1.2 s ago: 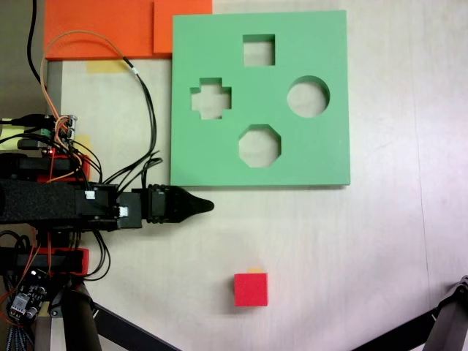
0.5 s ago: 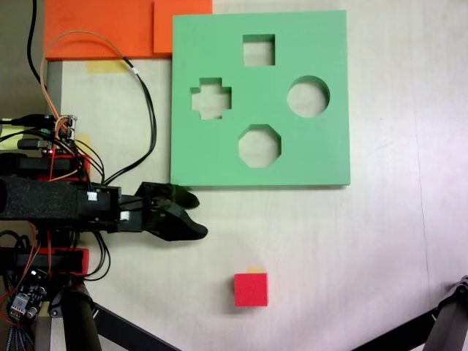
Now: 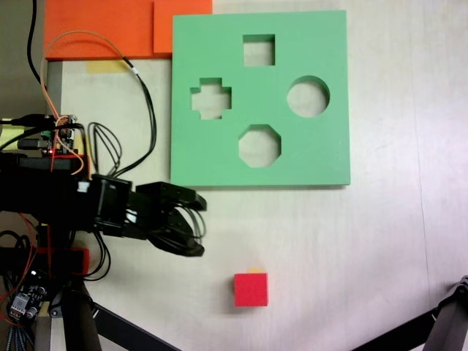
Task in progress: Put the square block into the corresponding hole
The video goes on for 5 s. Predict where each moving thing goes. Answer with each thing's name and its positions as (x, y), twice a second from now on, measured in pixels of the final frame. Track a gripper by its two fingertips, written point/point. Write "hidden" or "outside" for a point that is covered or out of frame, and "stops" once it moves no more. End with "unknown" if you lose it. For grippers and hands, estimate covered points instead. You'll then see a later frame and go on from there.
red square block: (251, 289) (251, 289) (251, 289) (252, 282) (241, 260) (237, 191) (250, 83) (249, 55) (255, 44) (257, 45) (258, 47)
gripper: (205, 250)/(207, 219) (236, 307)/(235, 257) (243, 318)/(240, 270) (255, 300)/(252, 270) (234, 288)/(233, 262) (226, 206)/(229, 178) (242, 95)/(243, 67) (247, 74)/(246, 47) (253, 61)/(251, 34) (256, 66)/(254, 40) (260, 83)/(257, 41)

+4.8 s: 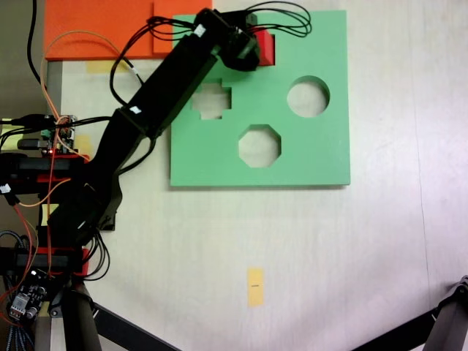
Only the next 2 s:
gripper: (259, 68)/(257, 43) (256, 76)/(251, 30) (258, 110)/(218, 93) (232, 197)/(201, 206) (211, 206)/(194, 211)

